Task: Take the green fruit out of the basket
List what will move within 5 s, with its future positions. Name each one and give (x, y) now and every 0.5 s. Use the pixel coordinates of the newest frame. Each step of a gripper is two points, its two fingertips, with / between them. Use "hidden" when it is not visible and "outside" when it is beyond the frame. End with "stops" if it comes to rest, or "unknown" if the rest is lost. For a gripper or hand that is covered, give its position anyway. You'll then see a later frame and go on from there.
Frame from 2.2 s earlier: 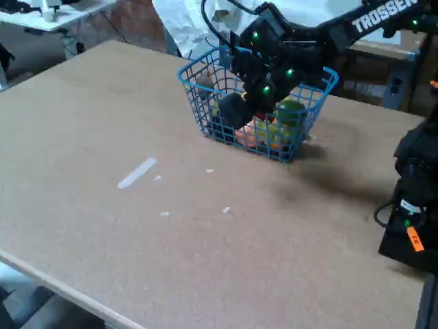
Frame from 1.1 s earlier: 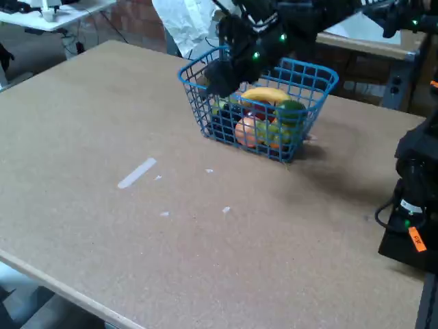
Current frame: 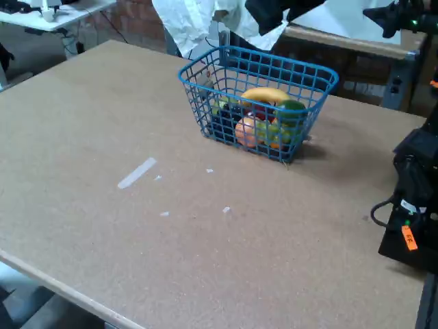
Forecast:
gripper: (261, 33)/(285, 21) (283, 35)/(311, 22) (279, 65)/(304, 51) (285, 77)/(307, 60) (288, 84)/(305, 66) (292, 88)/(303, 68) (292, 95)/(302, 75) (288, 103)/(294, 82) (289, 111)/(294, 90) (289, 122)/(294, 101) (288, 122)/(293, 100)

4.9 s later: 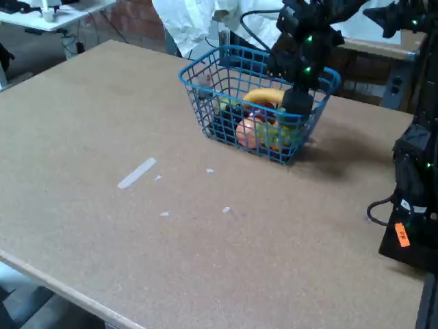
green round fruit: (291, 117) (291, 117) (291, 117) (290, 116) (290, 116) (290, 116) (290, 117) (287, 101) (283, 86) (279, 68) (263, 43)
gripper: (288, 122)/(293, 100) (289, 121)/(294, 99) (285, 120)/(291, 100) (285, 117)/(290, 103) (286, 118)/(291, 104) (287, 115)/(291, 107) (287, 115)/(291, 107) (286, 111)/(291, 102) (282, 99)/(287, 90) (275, 66)/(282, 57) (257, 38)/(266, 31)

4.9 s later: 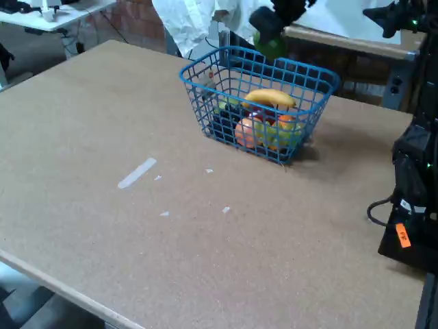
green round fruit: (270, 45) (231, 36) (209, 70) (187, 103) (171, 127) (167, 137) (165, 149) (164, 161) (162, 166) (162, 168) (164, 169)
gripper: (263, 43)/(272, 35) (223, 31)/(234, 25) (188, 58)/(199, 52) (171, 102)/(181, 96) (162, 126)/(172, 118) (160, 141)/(170, 133) (157, 145)/(166, 138) (155, 156)/(163, 148) (154, 163)/(163, 156) (154, 163)/(163, 156) (152, 164)/(166, 153)

